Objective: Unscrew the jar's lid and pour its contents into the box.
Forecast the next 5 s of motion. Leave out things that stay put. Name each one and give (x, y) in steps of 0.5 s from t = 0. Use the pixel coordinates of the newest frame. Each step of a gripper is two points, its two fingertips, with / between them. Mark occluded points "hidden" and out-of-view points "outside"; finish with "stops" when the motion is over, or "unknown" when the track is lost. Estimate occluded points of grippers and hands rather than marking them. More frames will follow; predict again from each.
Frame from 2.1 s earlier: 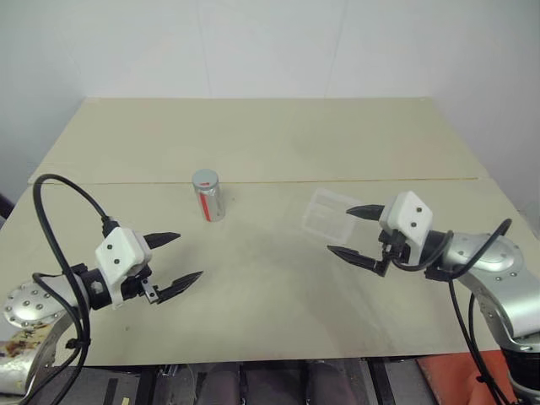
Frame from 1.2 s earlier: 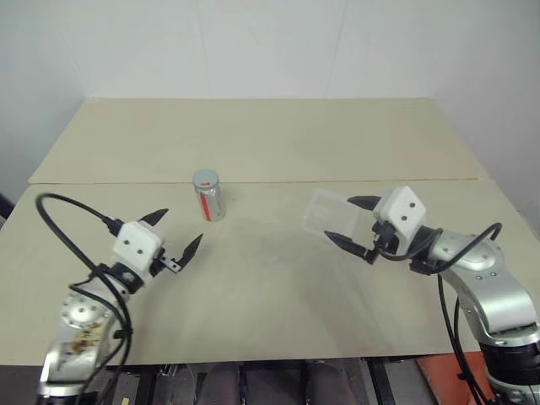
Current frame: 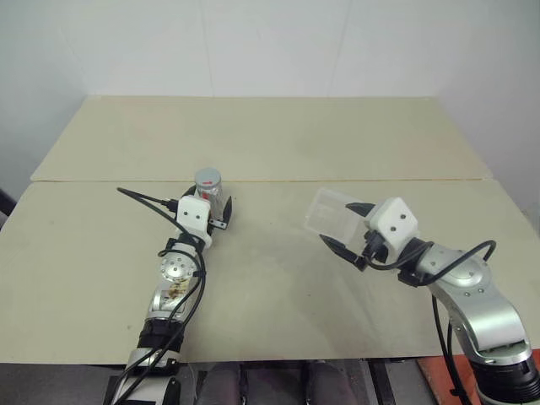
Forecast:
silver jar with red stripe: (210, 200) (212, 199) (215, 198) (248, 208) (263, 213) (271, 214) (269, 214) (269, 219) (269, 231) (275, 232) (284, 232)
gray lid with red arrow: (208, 179) (209, 179) (213, 179) (247, 186) (263, 192) (271, 193) (269, 194) (269, 199) (269, 212) (276, 214) (286, 213)
left gripper: (197, 184)/(231, 196) (197, 185)/(229, 192) (204, 187)/(224, 191) (239, 200)/(261, 206) (253, 202)/(275, 216) (260, 203)/(282, 220) (259, 203)/(280, 220) (259, 208)/(280, 225) (259, 220)/(281, 236) (265, 221)/(288, 236) (273, 220)/(295, 237)
right gripper: (345, 205)/(319, 235) (341, 208)/(316, 238) (340, 211)/(316, 240) (294, 186)/(262, 209) (286, 181)/(255, 204) (283, 178)/(254, 200) (278, 183)/(254, 203) (276, 188)/(255, 210) (272, 198)/(260, 227) (273, 196)/(270, 230) (283, 187)/(273, 227)

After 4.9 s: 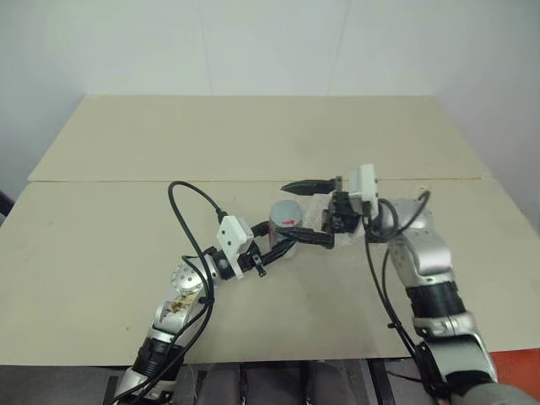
gray lid with red arrow: (287, 215) (281, 205) (281, 206) (281, 206) (281, 206) (281, 208) (281, 208) (280, 207) (287, 208) stops
left gripper: (274, 222)/(296, 239) (270, 213)/(292, 229) (270, 213)/(293, 228) (270, 213)/(293, 226) (270, 214)/(292, 228) (270, 215)/(292, 230) (270, 215)/(291, 231) (269, 213)/(291, 230) (274, 214)/(296, 229) stops
right gripper: (281, 188)/(275, 230) (290, 182)/(262, 218) (294, 181)/(260, 206) (292, 186)/(259, 213) (285, 192)/(262, 211) (282, 193)/(264, 215) (275, 192)/(269, 221) (269, 192)/(273, 224) (256, 193)/(263, 235) (285, 180)/(280, 222) (292, 167)/(277, 209)

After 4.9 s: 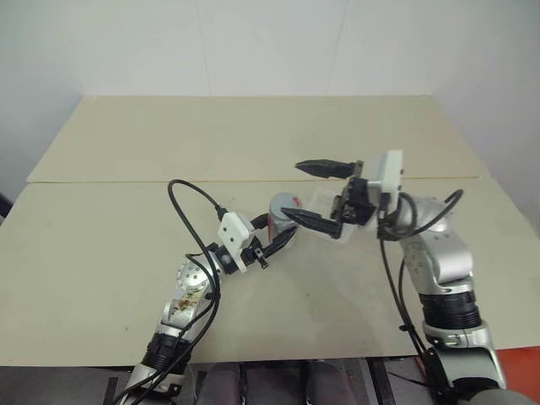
right gripper: (294, 165)/(280, 208) (283, 174)/(265, 211) (297, 184)/(277, 218) (302, 184)/(283, 222) (284, 179)/(263, 212) (288, 181)/(268, 214) (298, 185)/(279, 220) (305, 186)/(287, 224) (286, 178)/(266, 212) (291, 184)/(271, 217) (289, 187)/(271, 221)

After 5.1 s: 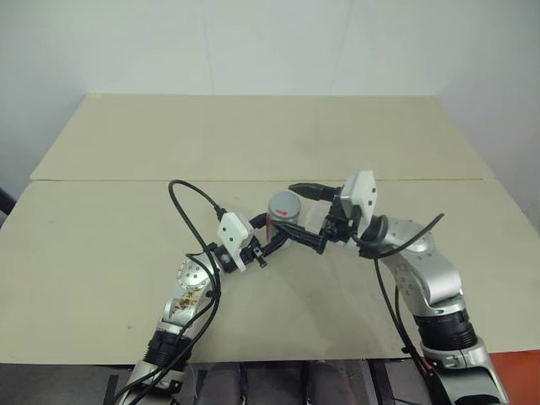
silver jar with red stripe: (283, 225) (283, 225) (283, 225) (284, 225) (285, 225) (286, 225) (286, 215) (281, 212) (283, 202) (316, 170) (336, 176)
gray lid with red arrow: (284, 206) (285, 206) (285, 206) (302, 199) (322, 190) (343, 181) (402, 253) (399, 271) (401, 271) (405, 273) (407, 273)
left gripper: (273, 213)/(294, 227) (273, 214)/(295, 227) (273, 214)/(295, 227) (274, 215)/(296, 228) (275, 216)/(297, 229) (276, 217)/(298, 230) (276, 206)/(298, 220) (271, 203)/(293, 216) (274, 195)/(296, 208) (316, 158)/(321, 175) (345, 175)/(350, 174)
right gripper: (288, 187)/(270, 221) (286, 190)/(271, 217) (285, 190)/(272, 215) (304, 183)/(287, 206) (326, 175)/(307, 195) (349, 166)/(327, 184) (409, 244)/(384, 251) (405, 258)/(377, 267) (417, 230)/(386, 254) (408, 233)/(375, 255) (411, 236)/(376, 256)

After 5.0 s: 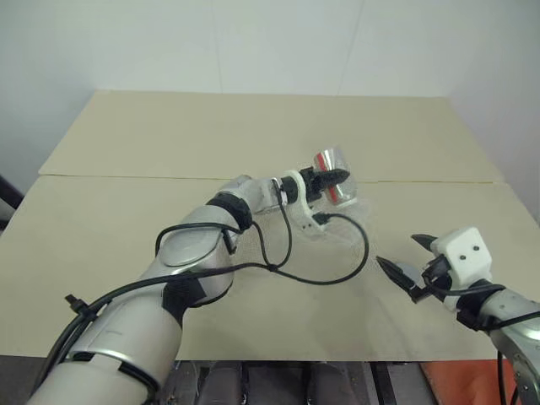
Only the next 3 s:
silver jar with red stripe: (336, 176) (315, 166) (294, 155) (269, 172) (251, 197) stops
left gripper: (345, 175)/(350, 174) (316, 162)/(327, 166) (286, 149)/(303, 159) (259, 168)/(280, 171) (241, 191)/(262, 196) (232, 200)/(263, 210) (202, 224)/(233, 247)
right gripper: (411, 236)/(376, 256) (407, 234)/(373, 254) (403, 232)/(369, 251) (393, 232)/(361, 252) (387, 234)/(357, 254) (386, 230)/(354, 251) (382, 236)/(356, 262)

